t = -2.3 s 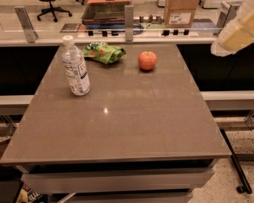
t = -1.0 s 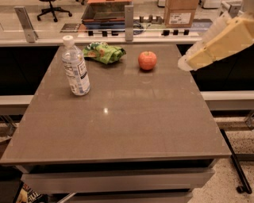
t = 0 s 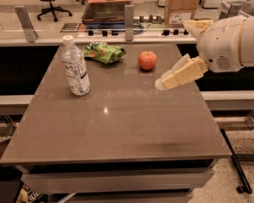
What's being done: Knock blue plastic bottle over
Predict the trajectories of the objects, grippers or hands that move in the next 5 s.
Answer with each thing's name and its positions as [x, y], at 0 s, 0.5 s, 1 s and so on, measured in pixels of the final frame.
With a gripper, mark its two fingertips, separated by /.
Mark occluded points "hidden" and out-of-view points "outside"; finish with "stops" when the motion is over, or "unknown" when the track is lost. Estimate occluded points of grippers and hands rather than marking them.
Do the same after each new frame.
robot gripper with yellow fingers: [158, 85]/[185, 23] [151, 85]/[178, 26] [145, 84]/[171, 29] [134, 83]/[161, 32] [117, 84]/[144, 36] [99, 84]/[128, 40] [87, 84]/[116, 42] [79, 82]/[107, 42] [75, 84]/[100, 46] [71, 84]/[96, 47] [69, 81]/[90, 50]

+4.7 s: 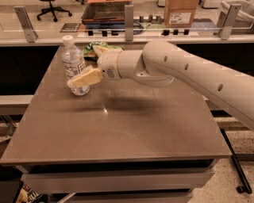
clear plastic water bottle: [76, 68] [75, 68] [75, 67] [74, 67] [75, 66] [81, 61] [87, 57] [92, 58] [100, 64] [103, 71] [97, 76]
robot gripper with yellow fingers: [69, 84]/[94, 48] [68, 80]/[88, 51] [67, 75]/[81, 55] [66, 72]/[77, 57] [66, 71]/[77, 56] [73, 67]/[83, 52] [78, 64]/[87, 50] [82, 64]/[90, 52] [90, 70]/[97, 57] [93, 76]/[99, 63] [88, 82]/[94, 69]

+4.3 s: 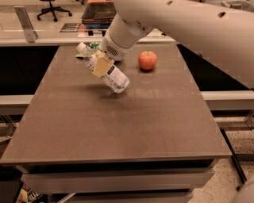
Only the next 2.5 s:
clear plastic water bottle: [105, 69] [99, 74] [94, 79] [90, 83] stops
robot gripper with yellow fingers: [94, 74]/[101, 61] [90, 80]/[96, 67] [85, 86]/[90, 73] [81, 90]/[87, 77] stops

